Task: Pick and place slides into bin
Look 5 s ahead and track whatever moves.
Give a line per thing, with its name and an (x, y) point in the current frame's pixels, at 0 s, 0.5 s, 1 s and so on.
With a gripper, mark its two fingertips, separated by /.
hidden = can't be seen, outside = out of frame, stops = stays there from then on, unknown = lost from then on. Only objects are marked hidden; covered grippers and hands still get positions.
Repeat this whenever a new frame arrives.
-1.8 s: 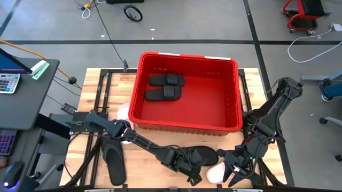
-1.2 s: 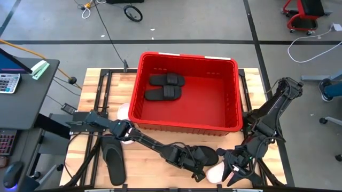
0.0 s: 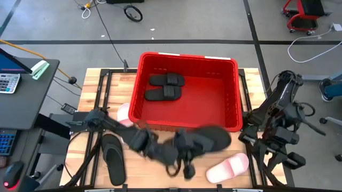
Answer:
black flip-flop: (198, 142) (199, 89) (199, 83) (199, 83) (199, 85) (200, 86) stops
robot's left gripper: (206, 149)/(206, 149) (208, 93)/(208, 93) (208, 86)/(209, 86) (208, 86)/(208, 86) (210, 89)/(210, 89) (212, 84)/(213, 88) (209, 81)/(211, 87) (214, 70)/(217, 76) (195, 85)/(197, 90) (157, 146)/(161, 150) (135, 160)/(141, 161)
robot's right gripper: (270, 175)/(262, 170) (256, 155)/(250, 150) (250, 130)/(246, 124) (246, 124)/(242, 118) (239, 125)/(235, 119) (236, 127)/(232, 121) (236, 128)/(232, 122) (240, 128)/(235, 122) (237, 129)/(233, 124) stops

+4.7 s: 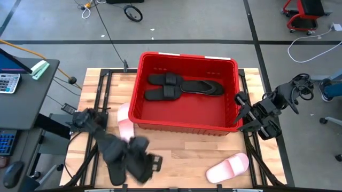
black flip-flop: (113, 159) (113, 159) (113, 159) (113, 159) (114, 159) (114, 159) (114, 159) (122, 168) (160, 155) (185, 102) (199, 101)
robot's left gripper: (146, 160)/(153, 162) (123, 162)/(128, 163) (114, 162)/(118, 163) (119, 161)/(123, 162) (119, 160)/(123, 160) (118, 158)/(123, 159) (120, 158)/(124, 158) (126, 163)/(126, 163) (160, 164)/(160, 164) (187, 103)/(187, 103) (196, 103)/(196, 103)
robot's right gripper: (237, 129)/(233, 124) (239, 128)/(235, 122) (242, 126)/(238, 120) (235, 131)/(230, 124) (233, 132)/(229, 126) (233, 132)/(229, 126) (233, 132)/(229, 126) (233, 132)/(229, 126) (236, 130)/(232, 123) (237, 122)/(234, 115) (231, 86)/(232, 80)

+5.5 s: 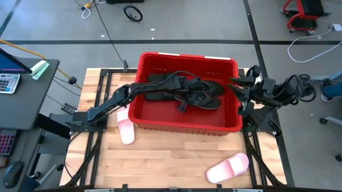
robot's left gripper: (195, 102)/(195, 102) (197, 104)/(196, 105) (201, 98)/(200, 104) (203, 87)/(202, 97) (191, 79)/(195, 89) (175, 104)/(177, 112) (166, 127)/(166, 135) (162, 137)/(161, 145) (162, 136)/(163, 143) (163, 137)/(163, 144) (160, 147)/(161, 153)
robot's right gripper: (227, 84)/(228, 79) (220, 90)/(221, 84) (220, 90)/(221, 84) (223, 94)/(223, 89) (222, 134)/(220, 130) (221, 151)/(222, 147) (216, 152)/(218, 150) (230, 169)/(232, 167) (242, 169)/(245, 167) (238, 166)/(241, 164) (235, 170)/(237, 168)

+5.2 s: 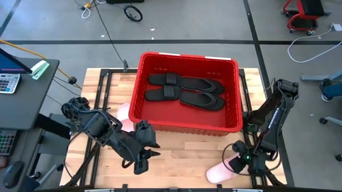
pink slide sandal: (228, 168) (228, 168) (227, 170) (227, 171) (226, 171) (226, 171) (225, 171) (223, 172) (213, 169) (211, 169) (210, 170)
robot's left gripper: (160, 148)/(160, 155) (159, 150)/(159, 156) (162, 145)/(163, 151) (166, 143)/(167, 148) (170, 144)/(171, 149) (172, 145)/(172, 150) (172, 145)/(172, 150) (171, 145)/(172, 150) stops
robot's right gripper: (235, 165)/(238, 163) (241, 160)/(243, 158) (237, 160)/(239, 159) (238, 164)/(240, 162) (238, 165)/(239, 163) (230, 163)/(231, 162) (233, 170)/(234, 169) (226, 168)/(228, 167) (210, 165)/(211, 164) (217, 159)/(218, 157) (217, 155)/(219, 153)

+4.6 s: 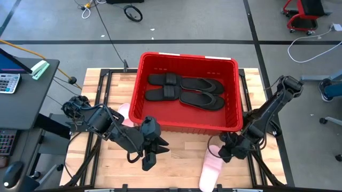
pink slide sandal: (211, 169) (210, 170) (208, 172) (207, 173) (206, 174) (206, 174) (205, 173) (204, 171) (204, 166) stops
robot's left gripper: (168, 145)/(169, 150) (168, 145)/(169, 151) (168, 145)/(169, 150) (169, 147)/(170, 152) (177, 156)/(177, 158) (194, 173)/(195, 173) (200, 181)/(200, 181) (206, 165)/(206, 165) (208, 162)/(208, 162) (203, 170)/(204, 171) (209, 167)/(212, 173)
robot's right gripper: (218, 153)/(220, 151) (217, 155)/(218, 154) (215, 163)/(216, 161) (213, 165)/(214, 163) (213, 164)/(213, 164) (213, 164)/(213, 164) (212, 167)/(212, 166) (212, 168)/(212, 166) (210, 166)/(211, 164) (220, 174)/(221, 172) (224, 175)/(224, 173)

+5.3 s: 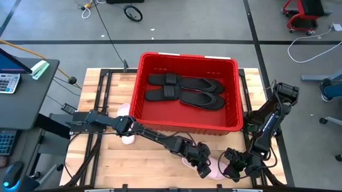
pink slide sandal: (205, 167) (205, 167) (205, 167) (205, 148) (206, 125) (206, 111) (205, 110) (203, 109) (202, 111) (202, 116) (201, 119)
robot's left gripper: (205, 166)/(208, 171) (206, 164)/(209, 169) (208, 165)/(212, 170) (212, 170)/(212, 170) (213, 165)/(213, 166) (204, 99)/(205, 99) (206, 91)/(207, 91) (208, 103)/(208, 103) (209, 115)/(209, 115) (208, 125)/(209, 125) (208, 124)/(213, 125)
robot's right gripper: (224, 174)/(225, 172) (221, 172)/(222, 170) (221, 172)/(222, 170) (225, 177)/(226, 176) (229, 190)/(227, 188) (243, 124)/(241, 120) (237, 85)/(238, 83) (244, 74)/(245, 72) (239, 82)/(240, 80) (230, 95)/(232, 92) (226, 102)/(227, 99)

